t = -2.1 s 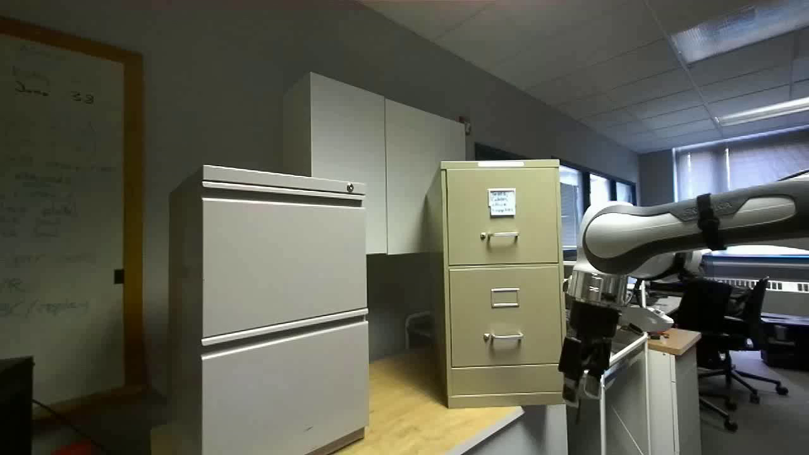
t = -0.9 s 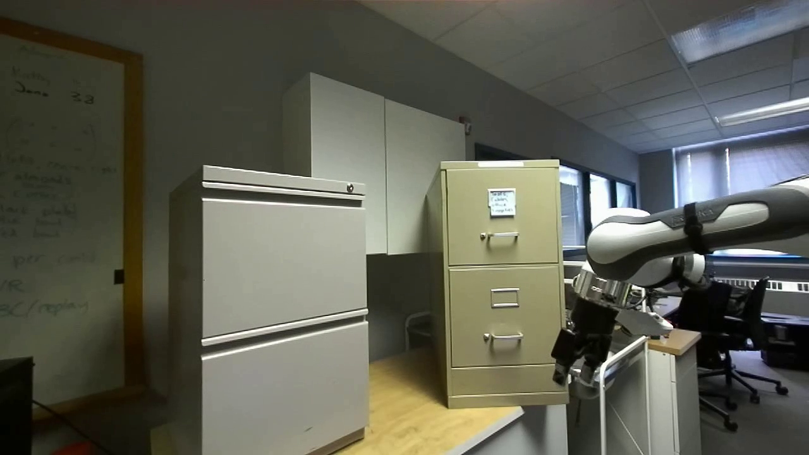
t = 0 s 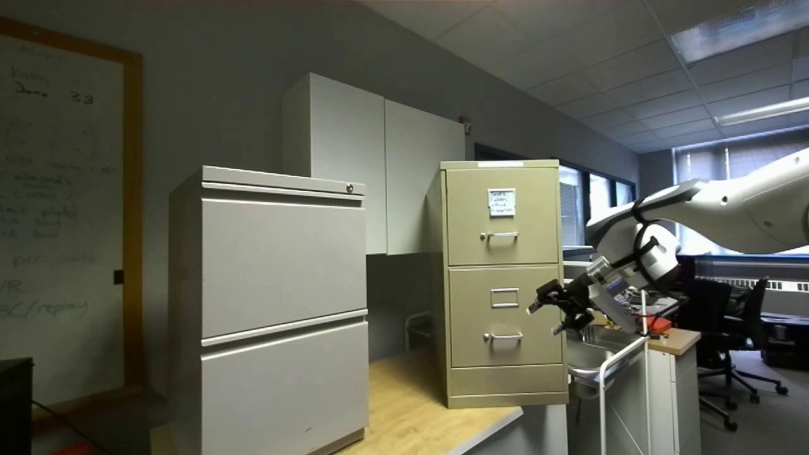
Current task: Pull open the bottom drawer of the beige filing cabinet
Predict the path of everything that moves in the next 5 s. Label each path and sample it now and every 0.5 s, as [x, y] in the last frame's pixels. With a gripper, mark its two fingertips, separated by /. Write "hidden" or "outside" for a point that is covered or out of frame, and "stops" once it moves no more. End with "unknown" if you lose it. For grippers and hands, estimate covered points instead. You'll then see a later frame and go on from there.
gripper: [553, 332]/[531, 312] [536, 324]/[519, 302] [531, 337]/[514, 314] [525, 345]/[508, 322] [526, 363]/[508, 340] [520, 350]/[510, 339] [524, 335]/[520, 333] [527, 311]/[525, 310] [538, 332]/[523, 322] [545, 349]/[523, 327] [544, 343]/[523, 320]

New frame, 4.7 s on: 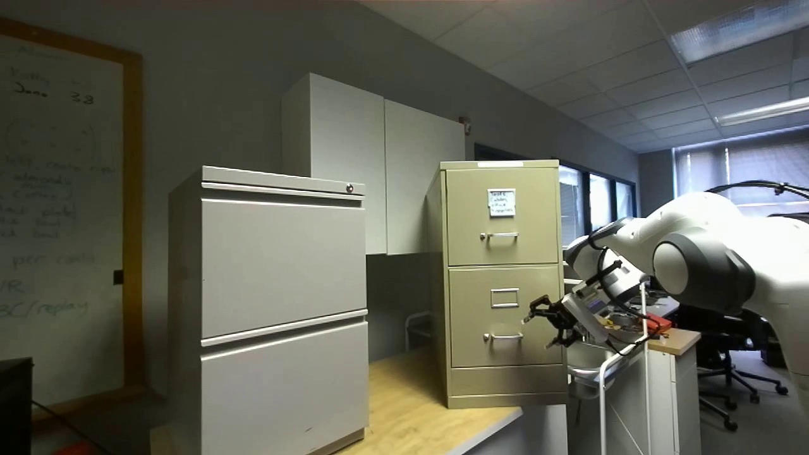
beige filing cabinet drawer: [506, 317] [506, 317] [506, 317] [506, 317] [506, 317] [506, 317] [506, 317] [506, 318] [508, 320] [510, 322] [519, 330]
gripper: [546, 346]/[525, 323] [539, 346]/[519, 323] [531, 360]/[510, 338] [537, 358]/[512, 340] [531, 345]/[517, 338] [523, 340]/[519, 338] [523, 340]/[519, 338] [523, 339]/[518, 337] [523, 340]/[519, 338] [528, 345]/[524, 342] [540, 356]/[536, 353]

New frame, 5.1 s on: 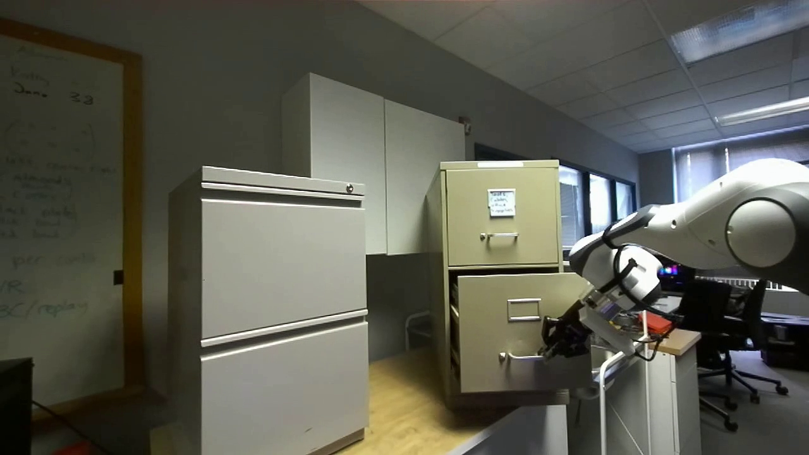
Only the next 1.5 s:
beige filing cabinet drawer: [522, 332] [536, 345] [548, 355] [547, 354]
gripper: [545, 360]/[540, 357] [564, 378]/[559, 374] [595, 405]/[574, 388] [591, 396]/[561, 376]

